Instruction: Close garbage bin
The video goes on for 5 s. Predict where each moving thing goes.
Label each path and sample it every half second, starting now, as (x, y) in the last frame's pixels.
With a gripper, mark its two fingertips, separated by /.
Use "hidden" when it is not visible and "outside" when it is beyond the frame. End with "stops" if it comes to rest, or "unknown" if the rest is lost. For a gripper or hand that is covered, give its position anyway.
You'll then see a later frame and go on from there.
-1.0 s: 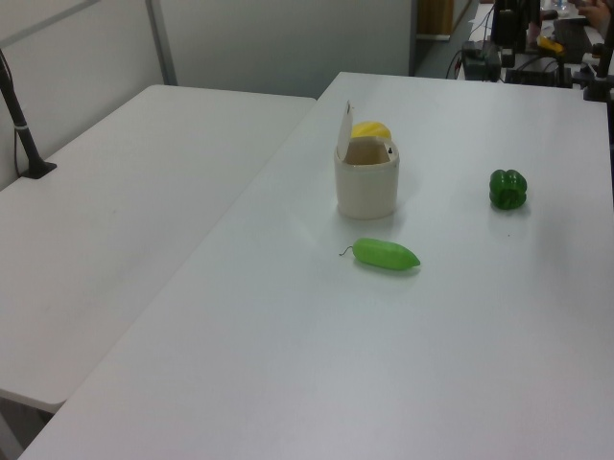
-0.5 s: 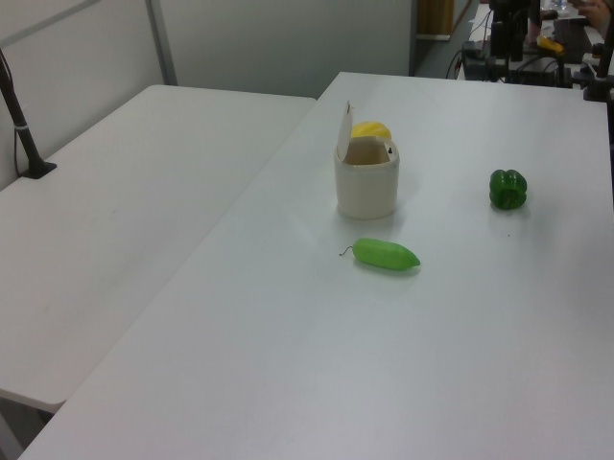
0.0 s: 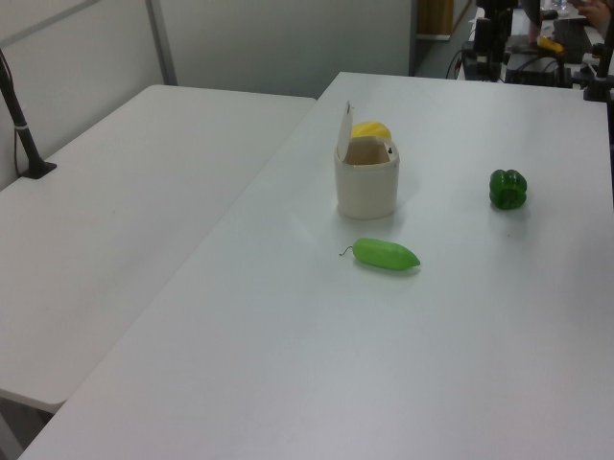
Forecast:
white garbage bin lid: (345, 132) (345, 132) (345, 132) (345, 132) (345, 132) (345, 132) (345, 132) (359, 139) (365, 148) stops
gripper: (498, 63)/(484, 75) (492, 65)/(477, 77) (480, 71)/(476, 74) (437, 74)/(437, 74) (381, 90)/(381, 90) (332, 89)/(332, 89) (333, 114)/(333, 114) (363, 125)/(363, 125) (379, 147)/(379, 147) (381, 149)/(381, 149) (382, 144)/(382, 144)

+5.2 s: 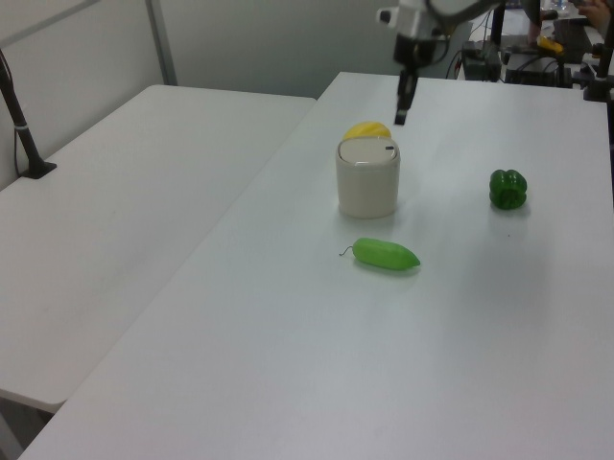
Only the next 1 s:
gripper: (399, 125)/(399, 125) (467, 98)/(466, 100) (507, 84)/(501, 96)

